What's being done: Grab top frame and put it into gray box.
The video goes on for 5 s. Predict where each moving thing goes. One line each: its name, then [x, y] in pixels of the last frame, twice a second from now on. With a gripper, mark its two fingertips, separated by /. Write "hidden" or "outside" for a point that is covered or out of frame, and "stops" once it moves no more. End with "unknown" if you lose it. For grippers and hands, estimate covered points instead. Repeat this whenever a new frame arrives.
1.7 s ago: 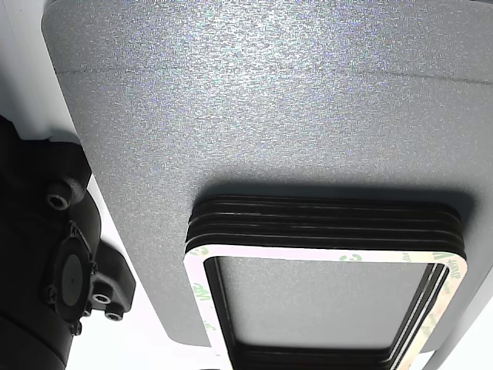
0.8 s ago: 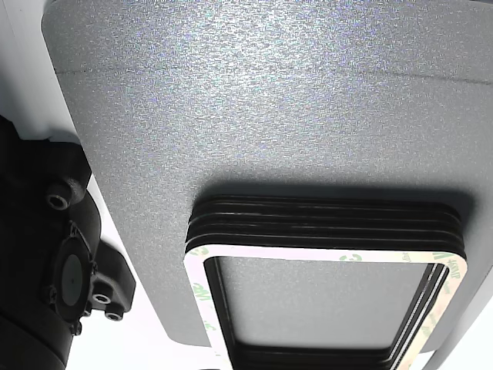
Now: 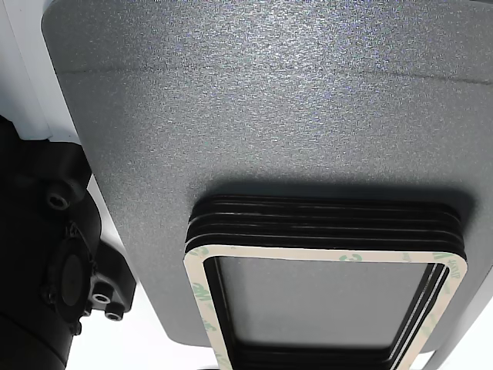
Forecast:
black frame with adhesive backing: [320, 318] [320, 318] [320, 318] [320, 318] [320, 318] [320, 318] [320, 318] [320, 318] [320, 318] [320, 318] [328, 325]
black robot gripper: outside outside outside outside [411, 348]/[474, 357] [415, 335]/[471, 340] [419, 322]/[468, 324] [422, 309]/[465, 307] [424, 305]/[460, 303] [426, 301]/[456, 300] [428, 299]/[453, 298]

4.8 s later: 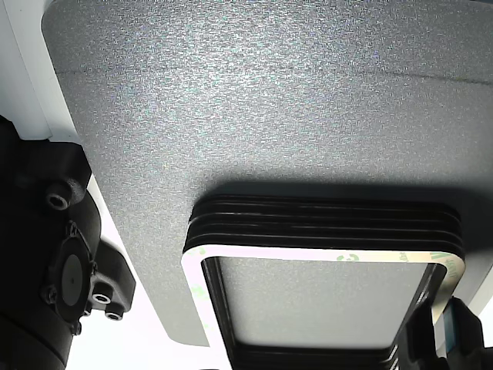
black frame with adhesive backing: [318, 318] [344, 336] [370, 355] [385, 366] hidden hidden hidden hidden hidden hidden hidden

